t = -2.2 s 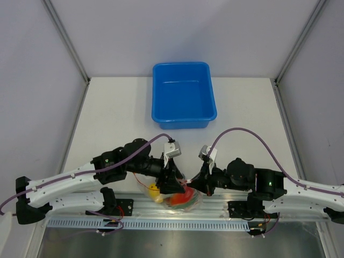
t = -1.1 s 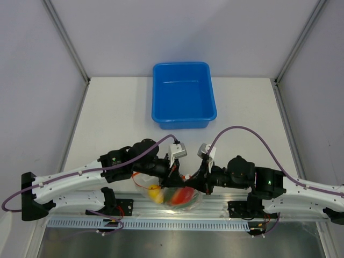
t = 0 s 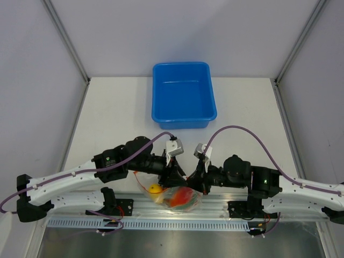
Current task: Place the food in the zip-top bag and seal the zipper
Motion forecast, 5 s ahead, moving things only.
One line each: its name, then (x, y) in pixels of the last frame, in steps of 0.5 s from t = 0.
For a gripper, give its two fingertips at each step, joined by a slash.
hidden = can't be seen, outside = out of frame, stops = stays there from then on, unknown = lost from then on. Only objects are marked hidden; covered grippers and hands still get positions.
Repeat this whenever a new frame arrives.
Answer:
robot's left gripper: (186, 176)/(187, 184) (186, 176)/(186, 177) (188, 171)/(188, 172) (190, 172)/(190, 172) (189, 176)/(189, 176) (189, 178)/(189, 179) (188, 176)/(188, 176) (187, 171)/(189, 176) (187, 169)/(189, 176) (187, 171)/(187, 171) (187, 170)/(187, 170)
robot's right gripper: (182, 184)/(182, 184) (183, 177)/(183, 177) (187, 171)/(187, 171) (188, 170)/(188, 170) (187, 185)/(191, 176) (182, 184)/(187, 173) (183, 179)/(183, 179) (182, 179)/(182, 179) (180, 178)/(180, 178) (180, 178)/(180, 178) (183, 173)/(183, 173)

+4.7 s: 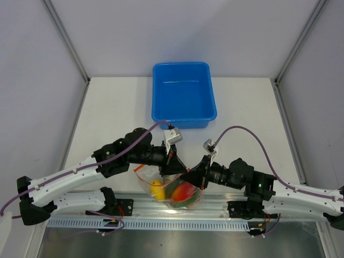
clear zip-top bag of food with orange zipper: (170, 187) (176, 186) (177, 187) (177, 188) (176, 188) (176, 189) (176, 189) (176, 189) (176, 188) (176, 185) (183, 183)
robot's left gripper: (187, 170)/(187, 170) (187, 170)/(187, 170) (183, 172)/(183, 172) (182, 175)/(182, 175) (182, 176)/(182, 176) (182, 177)/(182, 177) (181, 177)/(181, 177) (181, 177)/(181, 177) (181, 177)/(181, 177) (180, 172)/(180, 172) (171, 173)/(171, 173)
robot's right gripper: (180, 176)/(180, 176) (186, 171)/(186, 171) (187, 173)/(187, 173) (189, 173)/(190, 168) (186, 177)/(189, 168) (186, 178)/(189, 169) (183, 179)/(185, 173) (184, 177)/(185, 174) (184, 177)/(184, 177) (194, 165)/(194, 165) (209, 161)/(209, 161)

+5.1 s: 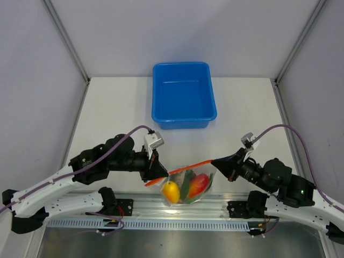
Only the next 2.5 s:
clear zip-top bag of food with orange zipper: (185, 183) (187, 181) (189, 181) (186, 177) (186, 167) (189, 160)
robot's left gripper: (168, 173)/(168, 174) (160, 178)/(161, 178) (156, 179)/(156, 180) (142, 165)/(157, 176) (134, 155)/(149, 165) (137, 162)/(149, 172)
robot's right gripper: (211, 161)/(211, 161) (215, 161)/(215, 161) (217, 161)/(217, 161) (206, 159)/(206, 159) (210, 147)/(211, 147) (200, 137)/(219, 137)

